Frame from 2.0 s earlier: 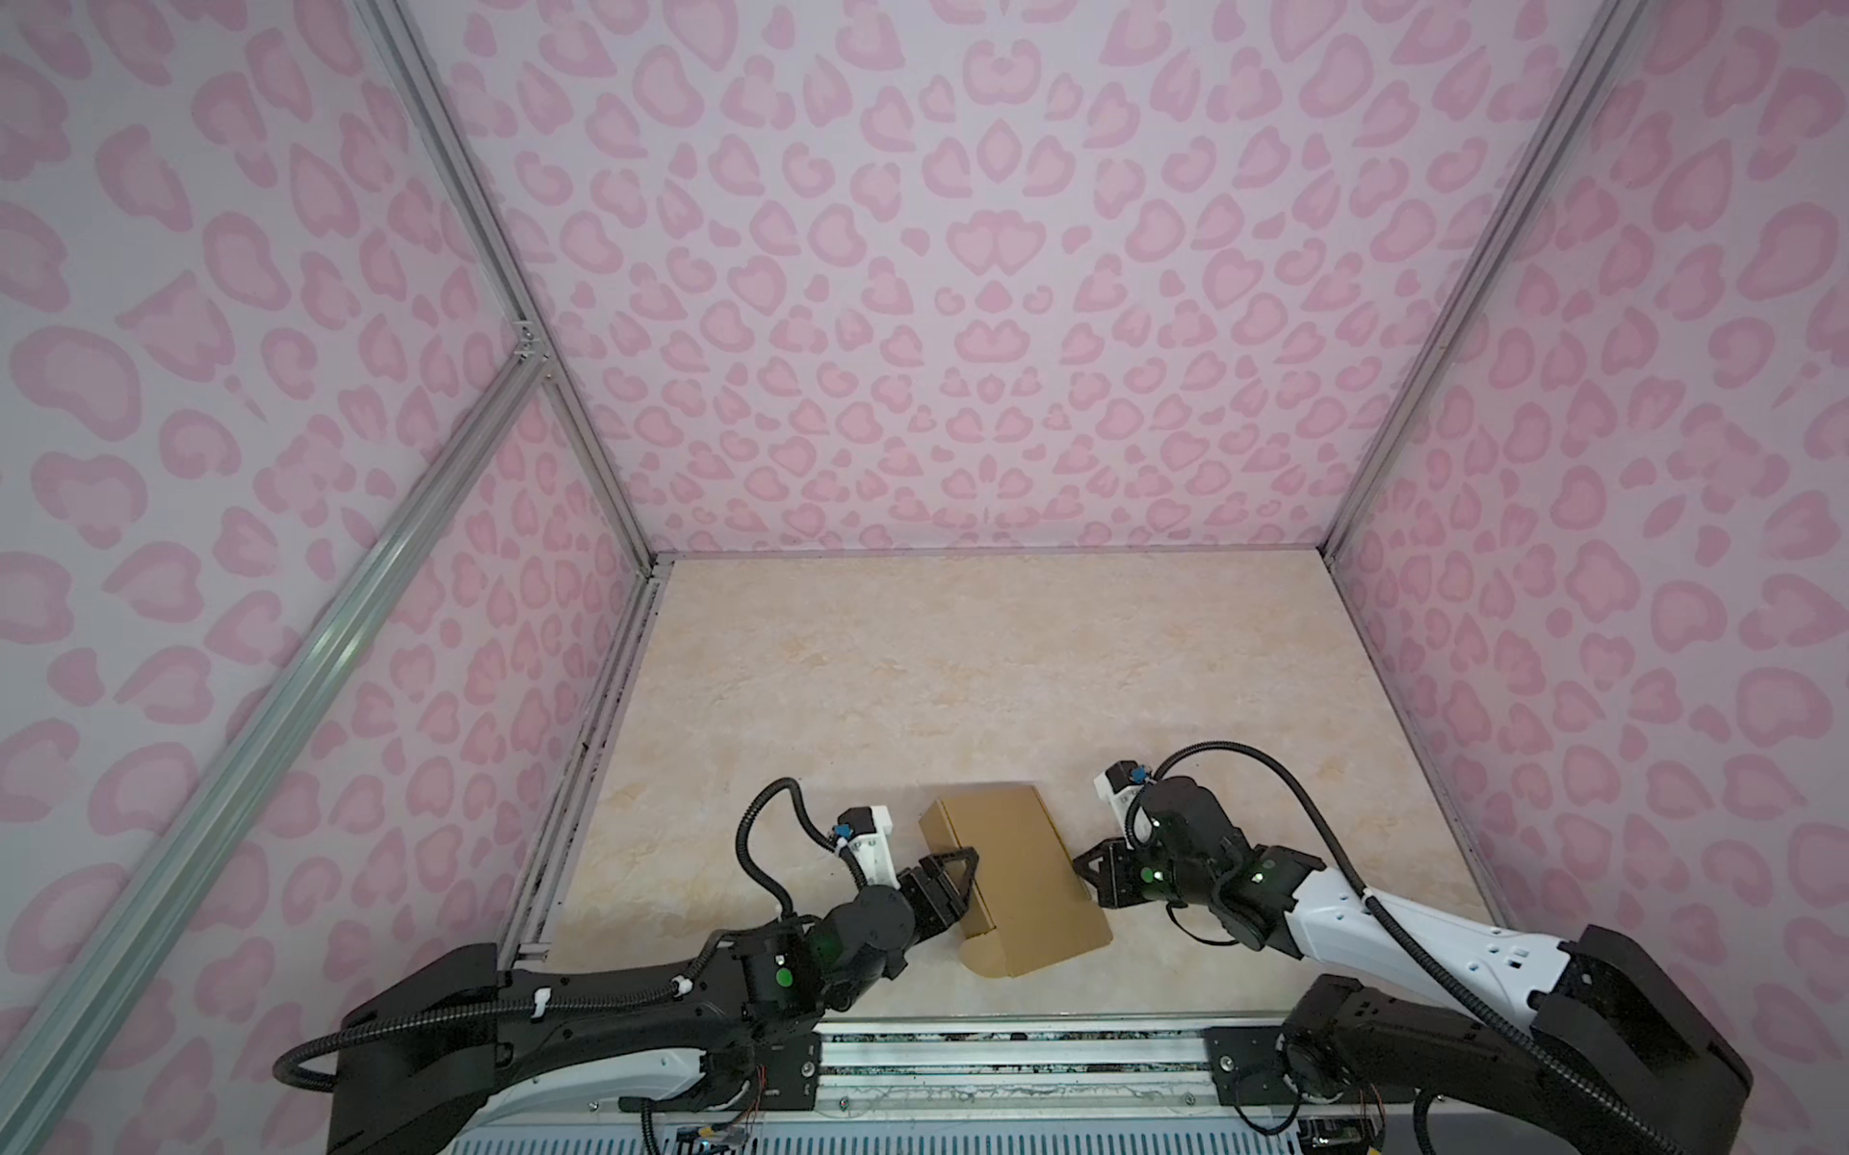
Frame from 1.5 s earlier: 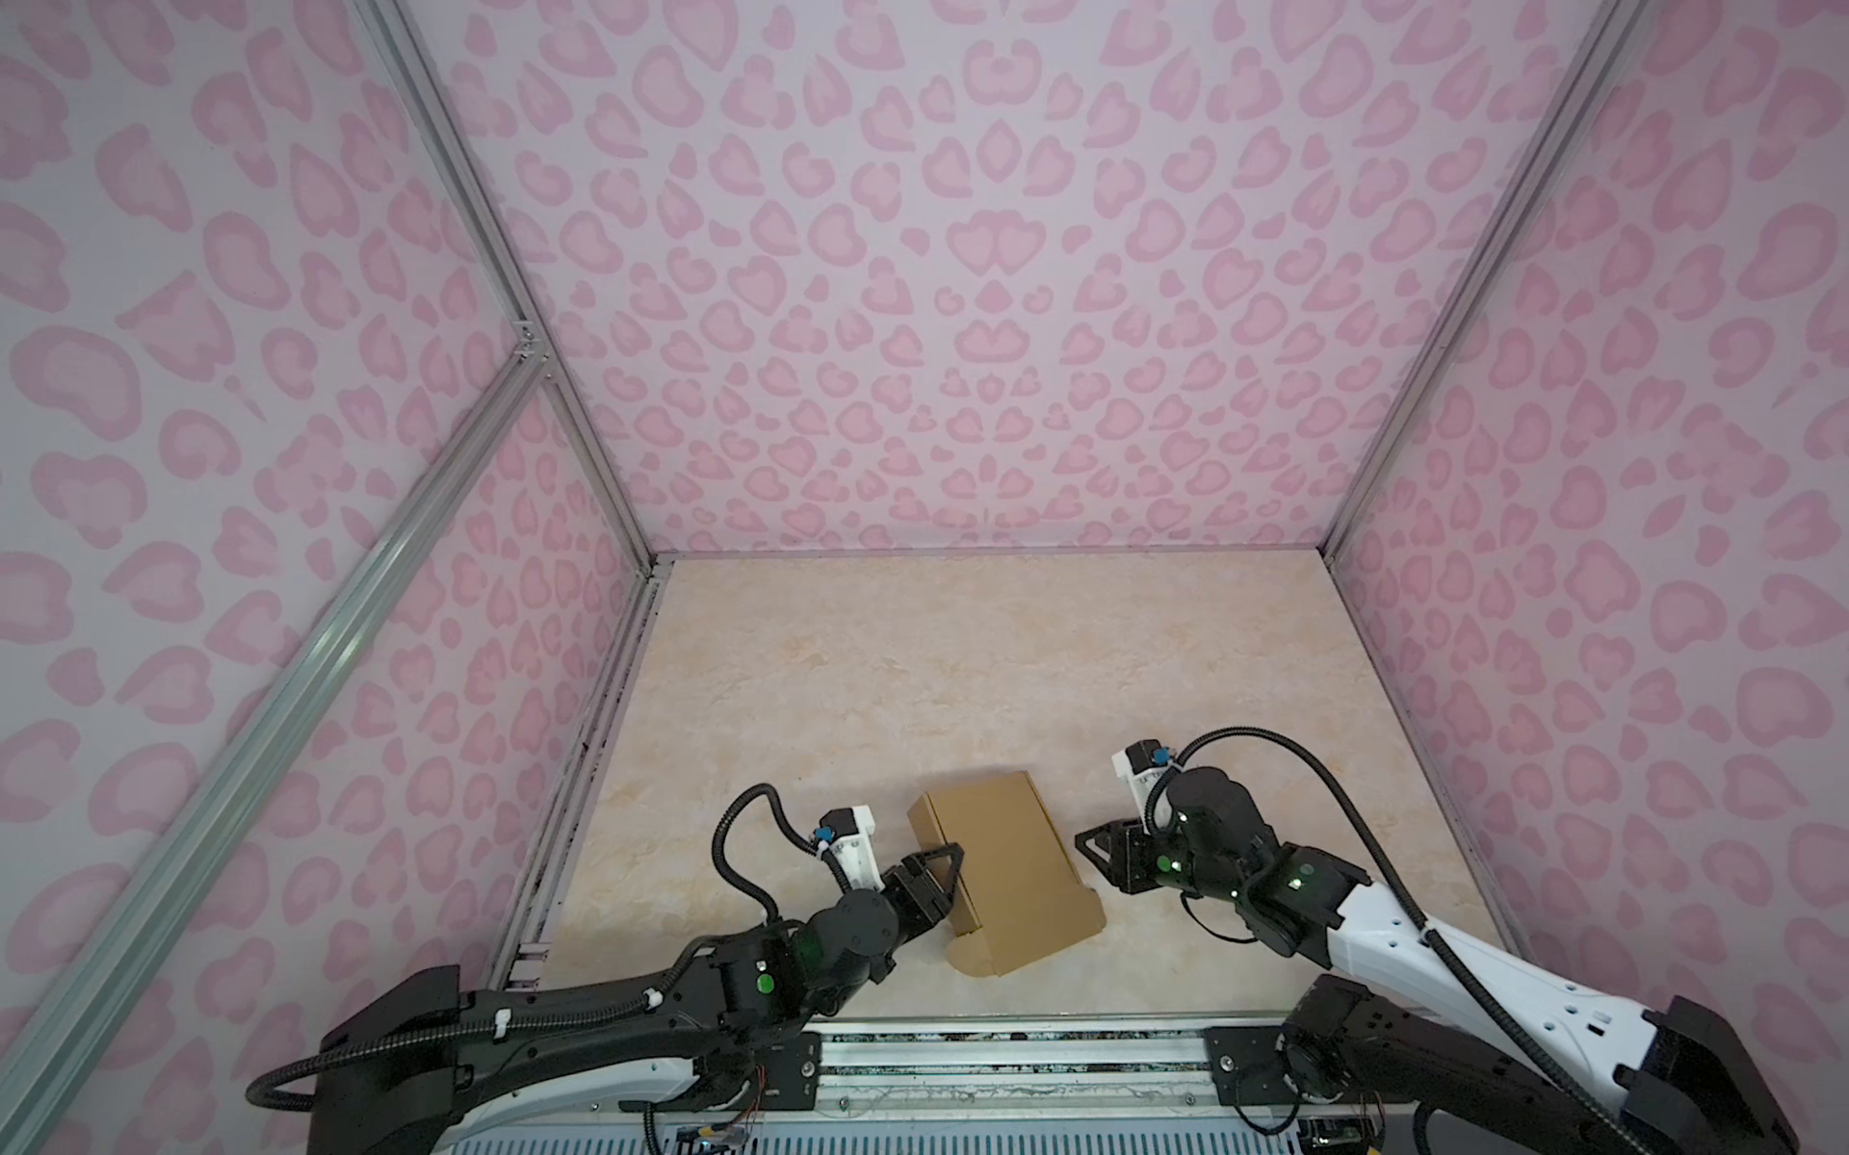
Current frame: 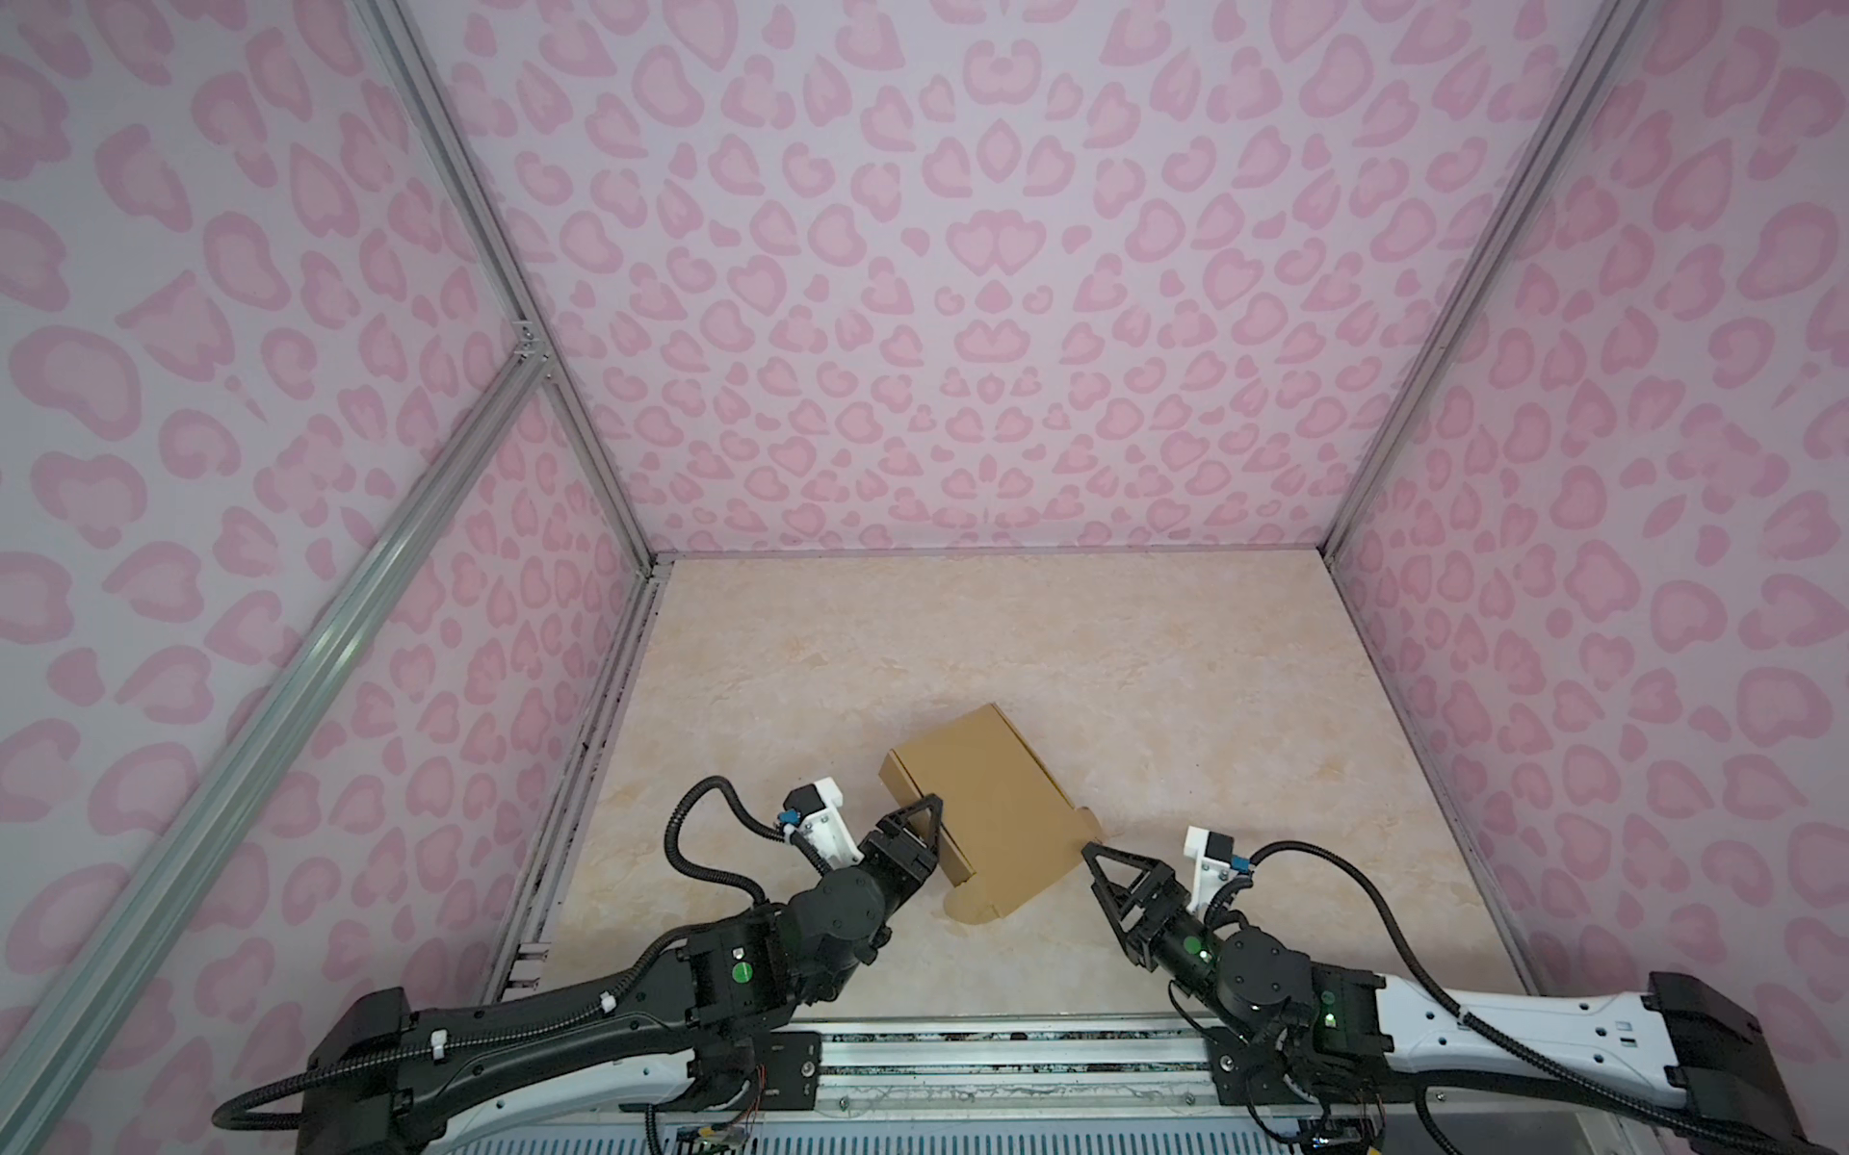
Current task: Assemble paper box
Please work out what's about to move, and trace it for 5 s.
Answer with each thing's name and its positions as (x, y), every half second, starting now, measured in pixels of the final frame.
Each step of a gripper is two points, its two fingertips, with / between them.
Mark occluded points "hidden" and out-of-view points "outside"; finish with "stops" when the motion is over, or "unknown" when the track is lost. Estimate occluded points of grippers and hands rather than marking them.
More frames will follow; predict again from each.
brown cardboard box: (991, 811) (991, 811) (988, 811) (984, 804) (982, 800) (982, 797) (984, 793) (994, 790) (1016, 787) (1055, 798) (1096, 837)
robot's left gripper: (919, 820)/(938, 799) (918, 820)/(936, 799) (914, 824)/(931, 803) (912, 819)/(927, 798) (915, 820)/(928, 799) (914, 818)/(927, 797) (917, 818)/(927, 797) (918, 822)/(933, 794) (903, 824)/(923, 793) (844, 830)/(880, 802) (833, 844)/(879, 820)
robot's right gripper: (1086, 851)/(1093, 883) (1028, 859)/(1035, 887) (1006, 844)/(1003, 863) (1006, 841)/(1004, 862) (1012, 821)/(1009, 840) (1009, 818)/(1008, 839) (1007, 808)/(1004, 825) (1011, 808)/(1008, 822) (1036, 798)/(1034, 810) (1075, 784)/(1095, 791) (1123, 856)/(1162, 845)

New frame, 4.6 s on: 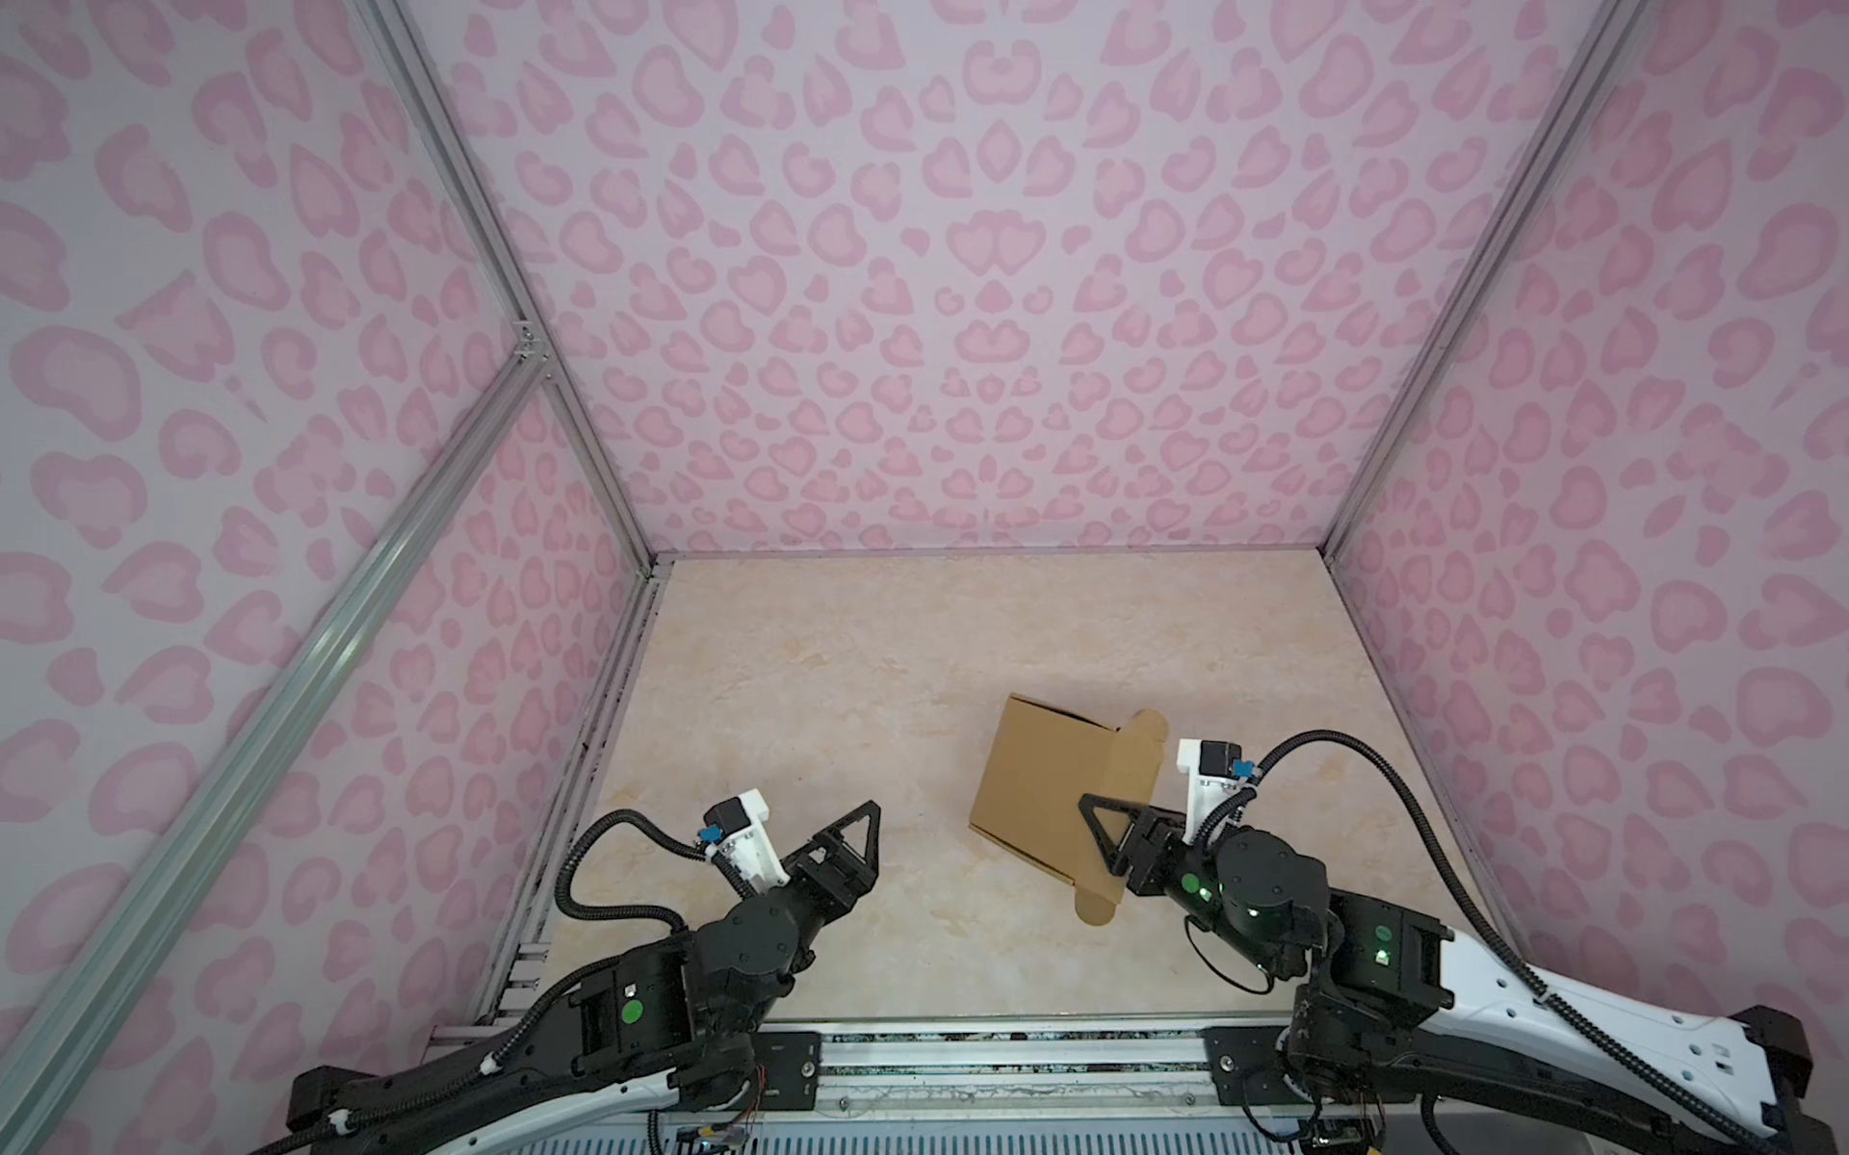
brown cardboard box: (1063, 800) (1105, 847) (1126, 874) (1120, 875) (1118, 881) (1118, 881) (1118, 881) (1116, 883) (1118, 885) (1115, 884) (1097, 879)
robot's left gripper: (837, 833)/(877, 806) (835, 849)/(881, 824) (840, 861)/(884, 835) (843, 867)/(890, 840) (851, 867)/(899, 840) (874, 871)/(926, 846) (925, 870)/(981, 846) (974, 870)/(1030, 848) (1007, 870)/(1064, 849) (1027, 862)/(1085, 843) (1030, 848)/(1089, 832)
robot's right gripper: (1084, 801)/(1110, 804) (1127, 867)/(1167, 853) (1117, 886)/(1155, 864) (1101, 879)/(1138, 856) (1099, 846)/(1149, 819) (1165, 792)/(1222, 775) (1194, 856)/(1255, 857) (1187, 876)/(1246, 890) (1174, 894)/(1231, 911) (1147, 908)/(1201, 924) (1115, 899)/(1169, 916)

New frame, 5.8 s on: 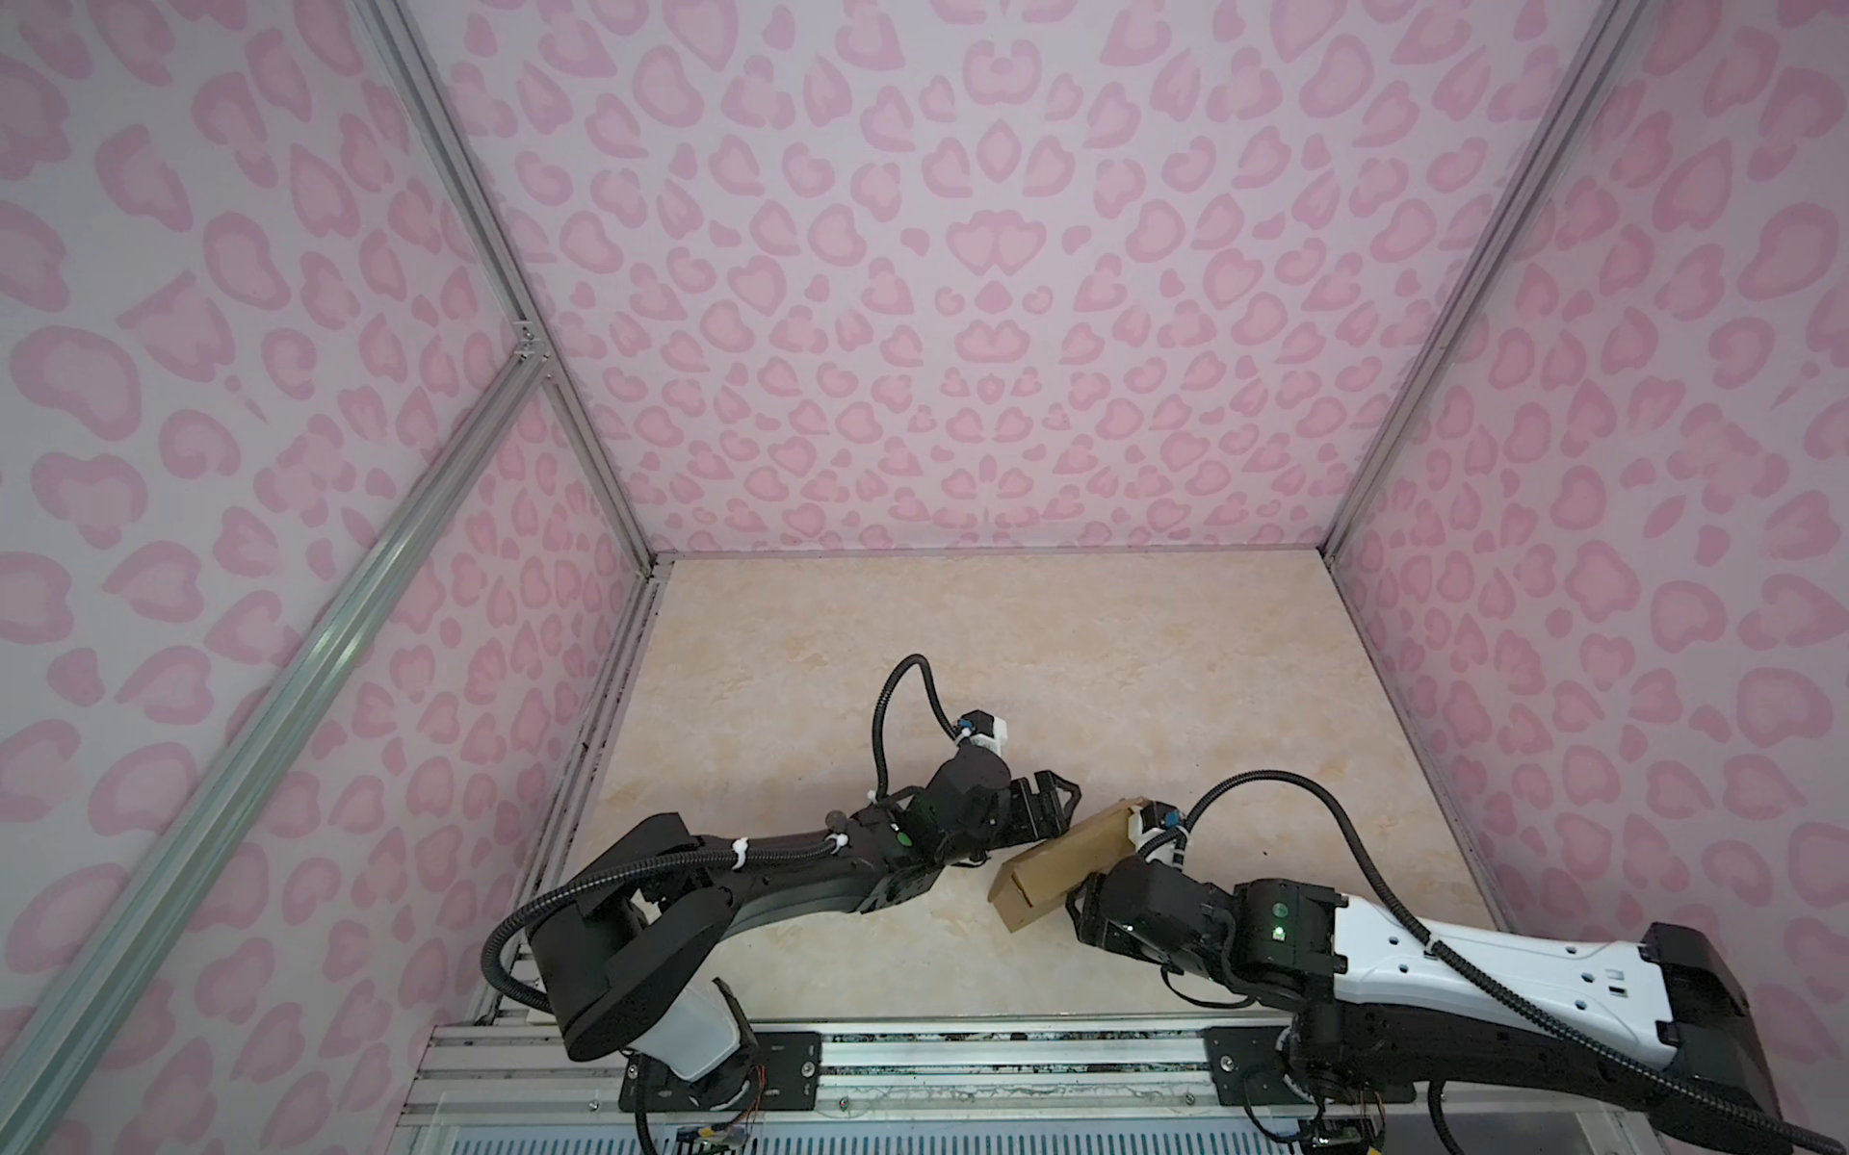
robot's left gripper: (1025, 806)/(1080, 795) (1022, 774)/(1076, 764) (993, 738)/(1047, 728) (967, 732)/(1024, 725) (898, 738)/(956, 736) (911, 793)/(964, 807) (932, 811)/(982, 828) (950, 826)/(998, 847) (955, 831)/(994, 850) (967, 830)/(994, 843) (976, 831)/(994, 841)
robot's right gripper: (1069, 901)/(1122, 915) (1056, 891)/(1109, 905) (1066, 874)/(1124, 884) (1111, 839)/(1173, 844) (1131, 805)/(1184, 792) (1135, 804)/(1168, 786) (1133, 790)/(1161, 774) stops

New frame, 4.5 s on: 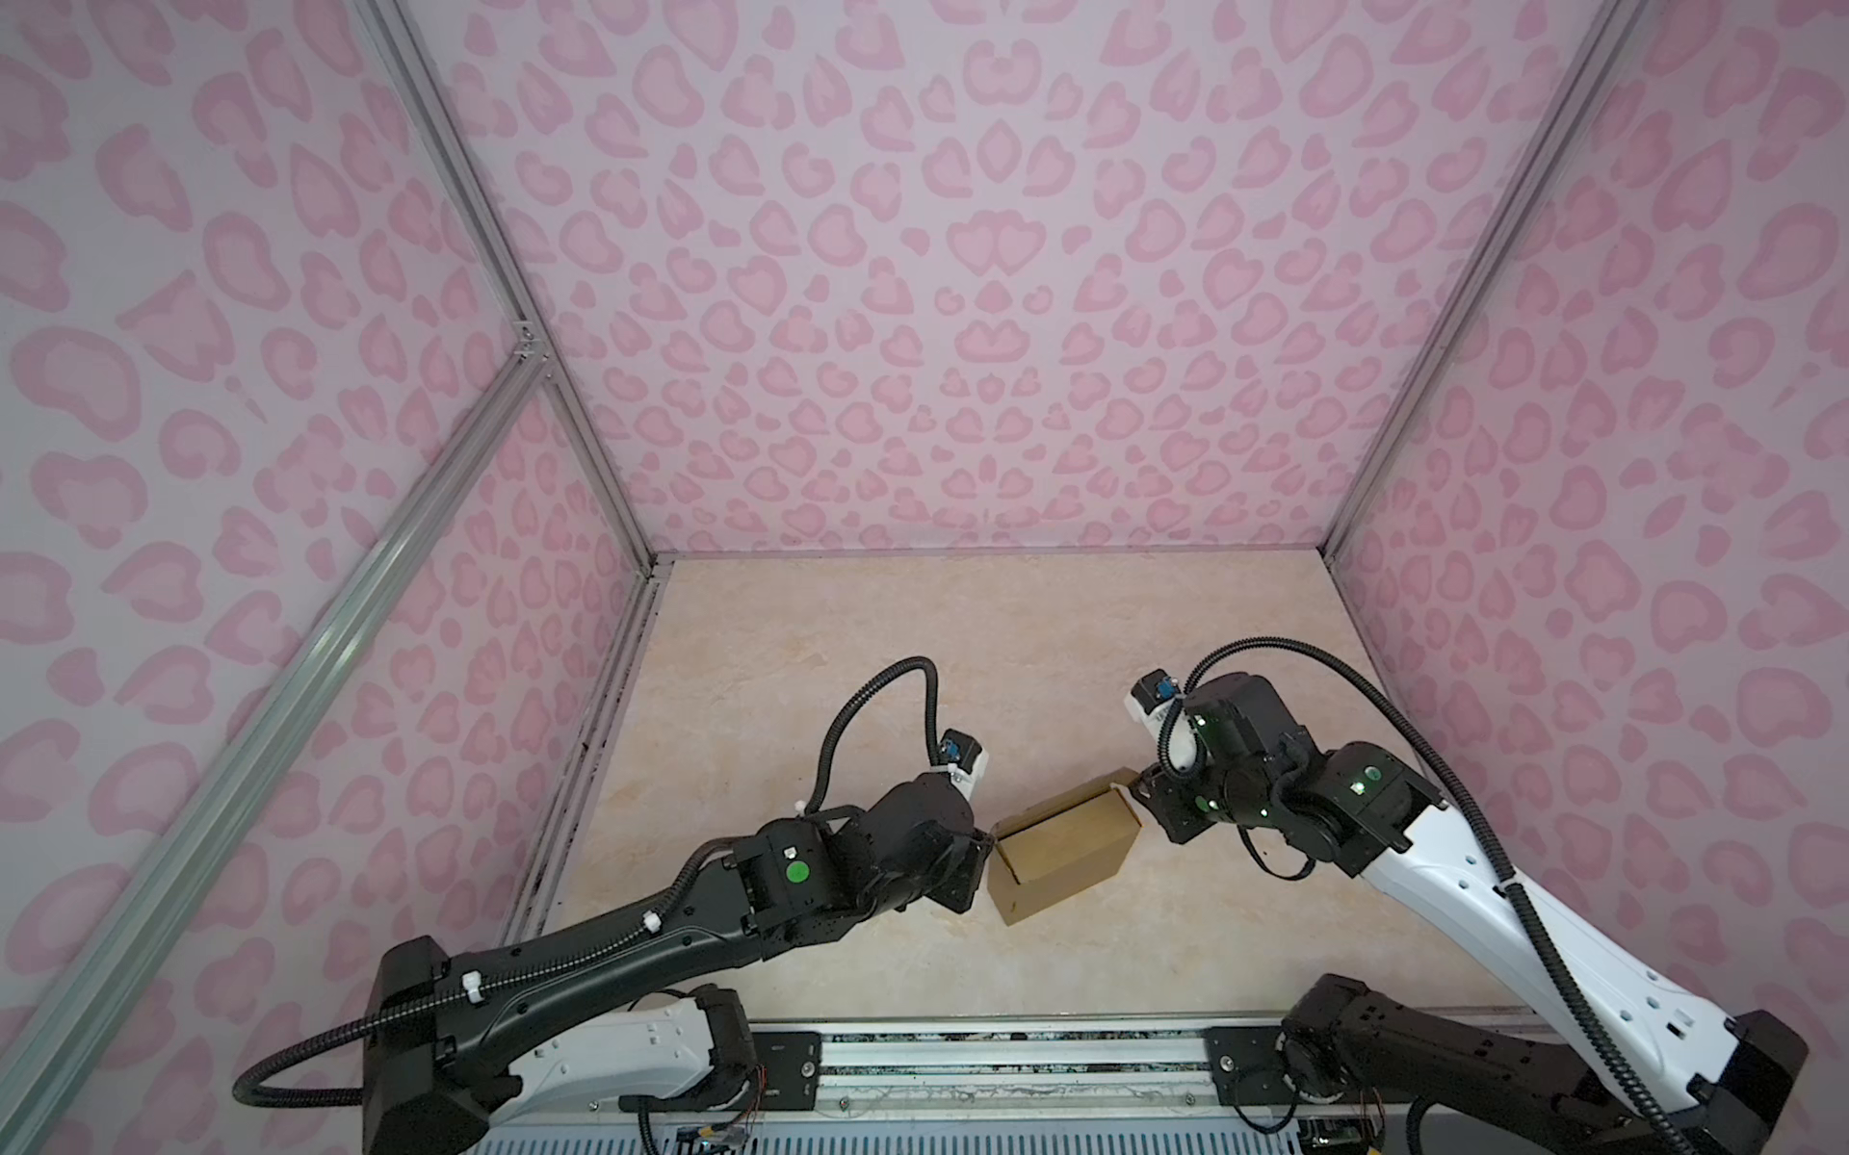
brown cardboard box: (1063, 846) (1063, 846) (1063, 846) (1063, 846) (1065, 850) (1069, 859) (1069, 870) (1064, 879) (1061, 888) stops
robot's left gripper: (967, 830)/(994, 843) (976, 831)/(994, 841) (980, 834)/(992, 840) (982, 836)/(989, 839) (989, 835)/(992, 836) (990, 838)/(992, 838) (996, 838)/(998, 839) (993, 845)/(996, 845) (995, 852)/(997, 852) stops
robot's right gripper: (1130, 791)/(1150, 778) (1130, 789)/(1156, 774) (1125, 786)/(1141, 776) (1128, 785)/(1135, 781) (1125, 798)/(1127, 797) (1132, 819)/(1133, 818) (1137, 833)/(1137, 833) (1136, 846)/(1137, 845) (1133, 860)/(1133, 860) stops

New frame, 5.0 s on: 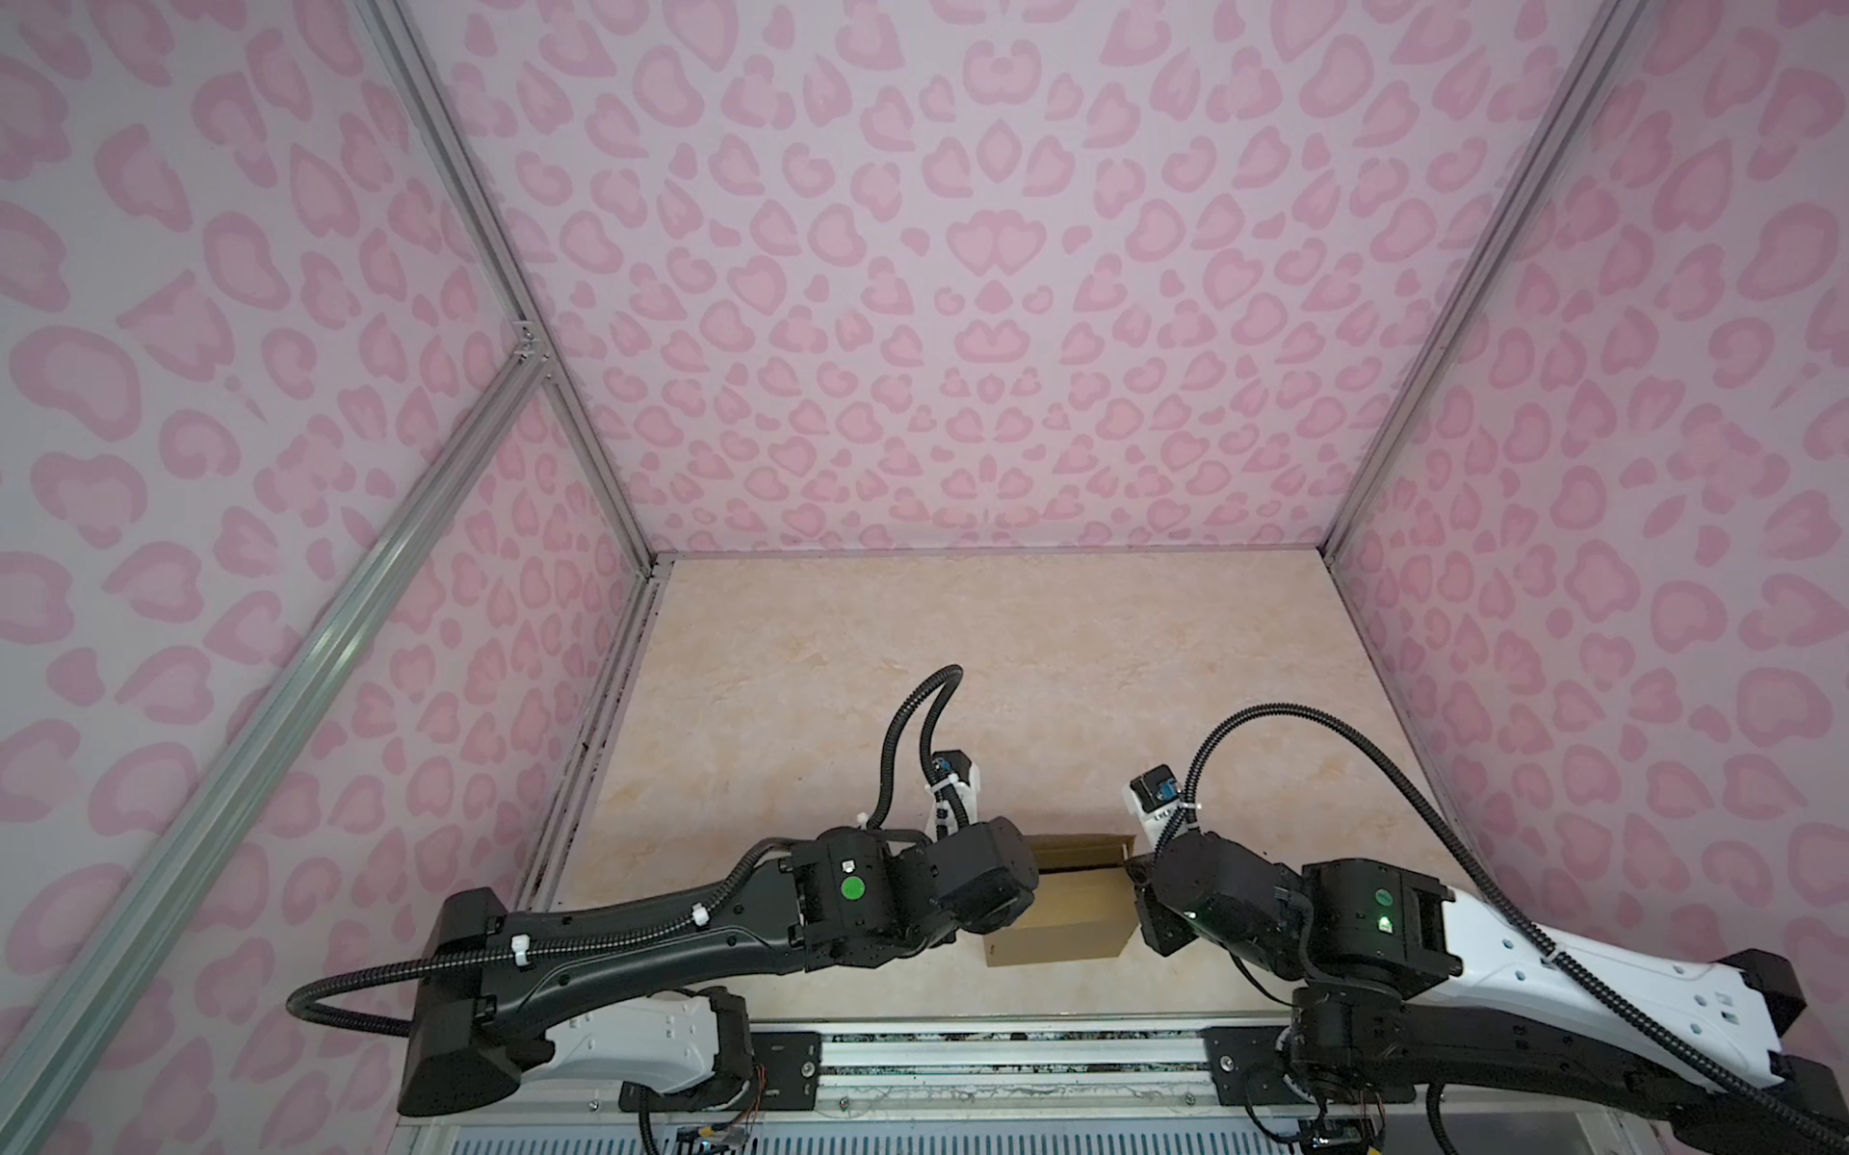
brown cardboard box: (1060, 898) (1061, 901) (1064, 906) (1070, 914) (1073, 921) stops
robot's left gripper: (996, 866)/(998, 866) (998, 879)/(1001, 879) (998, 886)/(1001, 886) (1002, 892)/(1005, 892) (1002, 895)/(1005, 895) (1008, 901)/(1010, 901) (1010, 905)/(1013, 905) (997, 913)/(1011, 914) (972, 896)/(993, 897) (949, 874)/(972, 875) (947, 866)/(974, 868)
robot's right gripper: (1126, 868)/(1127, 868) (1131, 873)/(1131, 872) (1138, 879)/(1138, 879) (1140, 888)/(1141, 888) (1140, 899)/(1141, 898) (1154, 908)/(1155, 908) (1160, 909)/(1160, 909) (1162, 910)/(1162, 910) (1157, 912)/(1157, 912) (1163, 912)/(1165, 911) (1165, 907)/(1176, 901)

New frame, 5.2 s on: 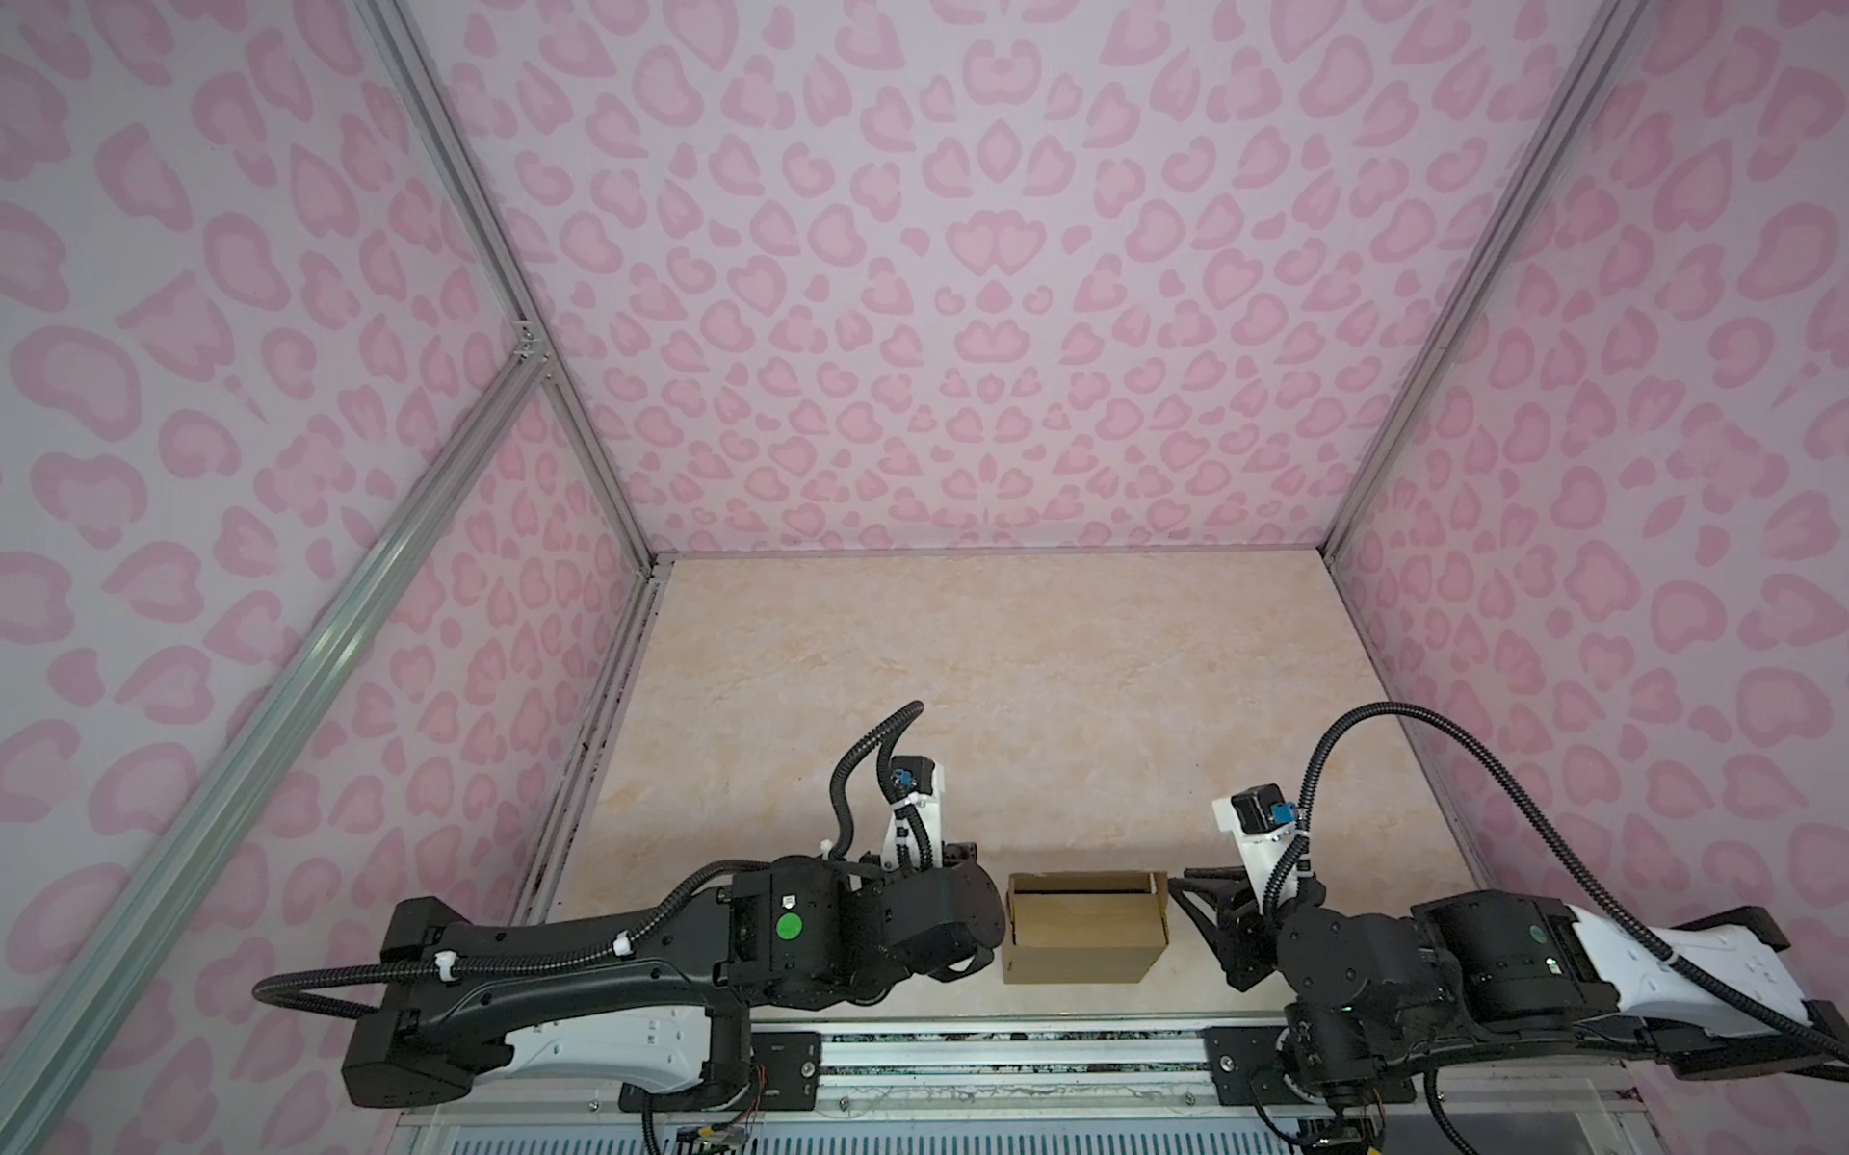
robot's left gripper: (947, 848)/(976, 850) (987, 816)/(1021, 822) (1009, 832)/(1042, 839) (1017, 850)/(1042, 856) (1018, 857)/(1042, 862) (1023, 862)/(1045, 866) (1024, 867)/(1045, 872) (1028, 872)/(1049, 877) (1028, 876)/(1049, 881) (1013, 868)/(1047, 878) (994, 797)/(1048, 816)
robot's right gripper: (1169, 886)/(1183, 878) (1152, 836)/(1168, 831) (1142, 863)/(1153, 858) (1143, 868)/(1152, 864) (1145, 875)/(1152, 872) (1149, 879)/(1156, 876) (1153, 883)/(1159, 880) (1155, 889)/(1161, 887) (1166, 891)/(1174, 887) (1179, 891)/(1194, 885) (1189, 889)/(1204, 881)

